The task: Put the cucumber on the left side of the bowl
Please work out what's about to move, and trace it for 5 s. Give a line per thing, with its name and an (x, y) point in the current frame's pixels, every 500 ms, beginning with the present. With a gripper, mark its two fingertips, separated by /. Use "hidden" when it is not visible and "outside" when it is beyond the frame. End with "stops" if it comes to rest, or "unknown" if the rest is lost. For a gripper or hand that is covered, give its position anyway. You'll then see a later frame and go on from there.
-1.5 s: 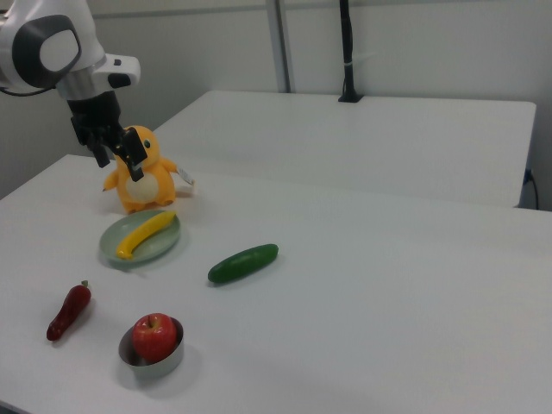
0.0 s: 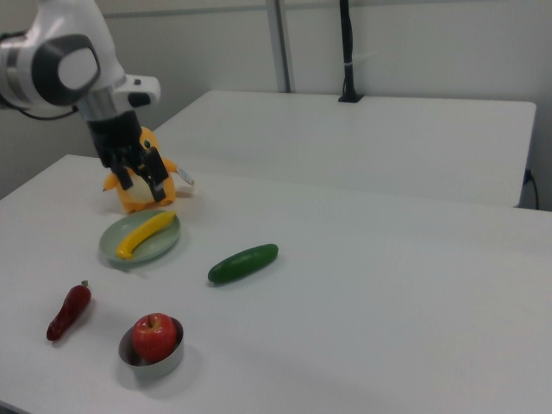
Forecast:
green cucumber: (243, 263) (243, 263) (243, 263) (239, 259) (231, 252) (223, 245) (190, 258) (146, 281) (105, 303) (112, 315) (118, 323)
gripper: (164, 200)/(135, 189) (230, 240)/(207, 223) (266, 263)/(245, 245) (257, 276)/(240, 256) (253, 276)/(243, 265) (244, 260)/(234, 249) (177, 263)/(166, 255) (118, 283)/(103, 279) (119, 310)/(101, 308) (132, 312)/(99, 311) (134, 303)/(100, 302)

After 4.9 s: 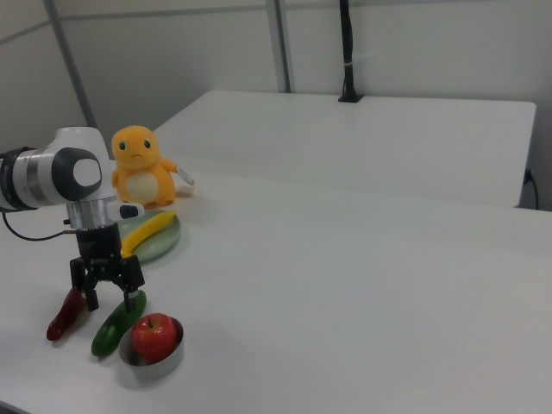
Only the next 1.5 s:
gripper: (133, 310)/(98, 309) (146, 244)/(115, 241) (185, 199)/(159, 188) (183, 197)/(155, 186)

